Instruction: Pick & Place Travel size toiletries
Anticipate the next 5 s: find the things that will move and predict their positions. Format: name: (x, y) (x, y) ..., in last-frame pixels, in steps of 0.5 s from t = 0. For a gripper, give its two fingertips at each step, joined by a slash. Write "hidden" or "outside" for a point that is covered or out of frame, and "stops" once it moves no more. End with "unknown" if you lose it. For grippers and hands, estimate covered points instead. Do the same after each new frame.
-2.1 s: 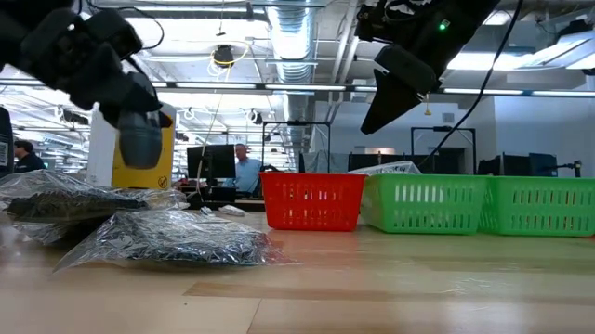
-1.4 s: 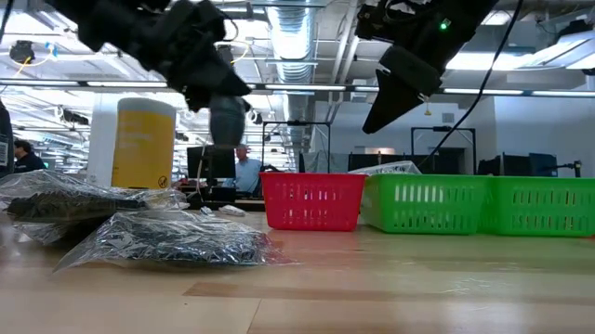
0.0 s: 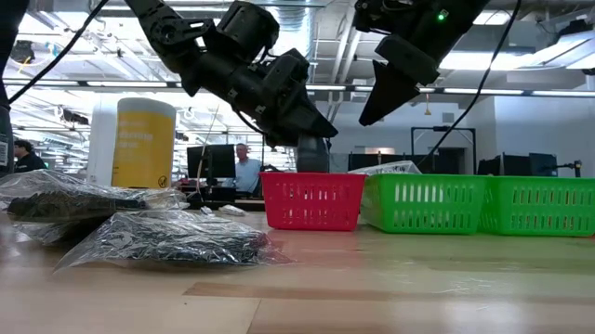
grey toiletry bottle: (313, 156) (311, 176) stops
robot's left gripper: (331, 145)/(337, 134) (332, 142)/(336, 135) (332, 138)/(337, 130) (294, 99)/(293, 88) (219, 89)/(207, 72) (171, 104)/(153, 87) (125, 88)/(101, 65) (133, 79)/(90, 38) (74, 80)/outside (66, 93)/(3, 48) (30, 104)/outside

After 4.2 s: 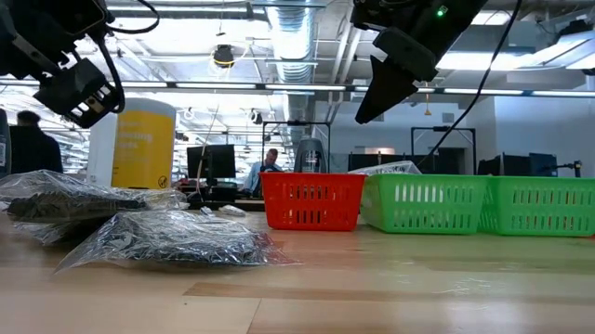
robot's left gripper: (71, 93)/(5, 42) (58, 95)/outside (31, 100)/outside (40, 112)/outside (49, 118)/(6, 93) (51, 98)/(13, 76) (70, 99)/(42, 86) (62, 83)/(30, 67) (48, 71)/(12, 53) (45, 68)/(6, 49) (50, 74)/(11, 57)
robot's right gripper: (357, 122)/(361, 120) (357, 122)/(361, 120) (356, 122)/(361, 119) (356, 122)/(361, 119) (353, 119)/(357, 117) (351, 120)/(357, 118) (351, 120)/(356, 118) (351, 120)/(356, 118) (316, 87)/(325, 91) (289, 46)/(300, 57) (288, 45)/(300, 57)

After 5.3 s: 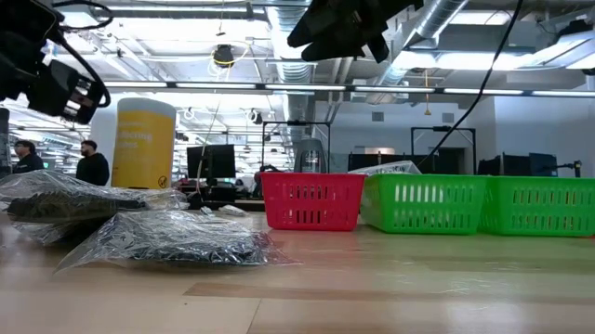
grey toiletry bottle: (1, 163) (1, 163) (1, 163) (1, 163) (3, 163) (6, 163) (10, 163) (15, 163) (27, 163) (51, 153) (82, 132)
robot's left gripper: (61, 98)/(11, 79) (64, 119)/outside (62, 162)/outside (56, 187)/outside (57, 188)/outside (63, 183)/outside (72, 193)/outside (87, 192)/(14, 184) (79, 197)/(30, 194) (94, 184)/(61, 183) (133, 146)/(112, 141)

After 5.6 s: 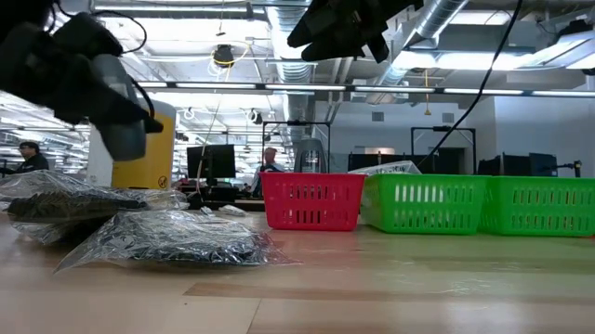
grey toiletry bottle: (118, 108) (152, 92) (203, 84) (245, 89) (272, 99) (288, 119) (295, 152) (299, 186) (306, 207) stops
robot's left gripper: (163, 124)/(151, 114) (194, 101)/(184, 88) (252, 101)/(246, 87) (284, 103)/(281, 90) (307, 124)/(307, 113) (327, 133)/(330, 122) (326, 154)/(331, 142) (328, 152)/(330, 143) (328, 135)/(330, 126) (271, 114)/(270, 107) (233, 149)/(234, 147)
robot's right gripper: (288, 45)/(300, 57) (288, 45)/(300, 57) (288, 45)/(300, 57) (284, 37)/(296, 50) (302, 11)/(308, 21) (354, 14)/(356, 23) (359, 29)/(362, 36) (359, 31)/(362, 38) (362, 35)/(364, 41) stops

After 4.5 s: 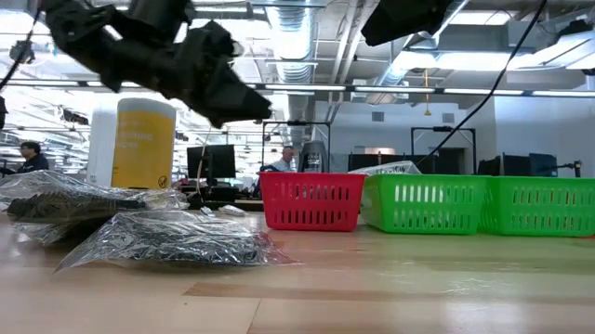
small clear-wrapped toiletry packet: (205, 213) (205, 213) (205, 213) (205, 213) (205, 213) (205, 213) (205, 213) (205, 213) (206, 213) (210, 205) (229, 153)
robot's left gripper: (271, 114)/(270, 107) (233, 149)/(234, 147) (217, 176)/(217, 177) (222, 170)/(217, 174) (219, 192)/(210, 194) (215, 191)/(202, 194) (215, 198)/(200, 200) (211, 219)/(195, 223) (205, 221)/(203, 222) (206, 219)/(205, 219) (239, 151)/(239, 151)

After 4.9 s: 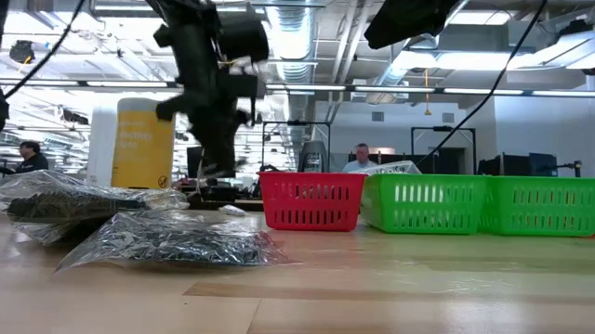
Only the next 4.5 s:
small clear-wrapped toiletry packet: (221, 171) (261, 83) (303, 12) hidden hidden hidden hidden hidden hidden (434, 44)
robot's left gripper: (232, 169)/(231, 169) (271, 79)/(270, 79) outside outside outside outside outside outside outside outside
robot's right gripper: (366, 40)/(368, 46) (363, 37)/(366, 44) (349, 18)/(352, 26) outside outside outside outside outside (355, 10)/(356, 11) (451, 77)/(452, 77)

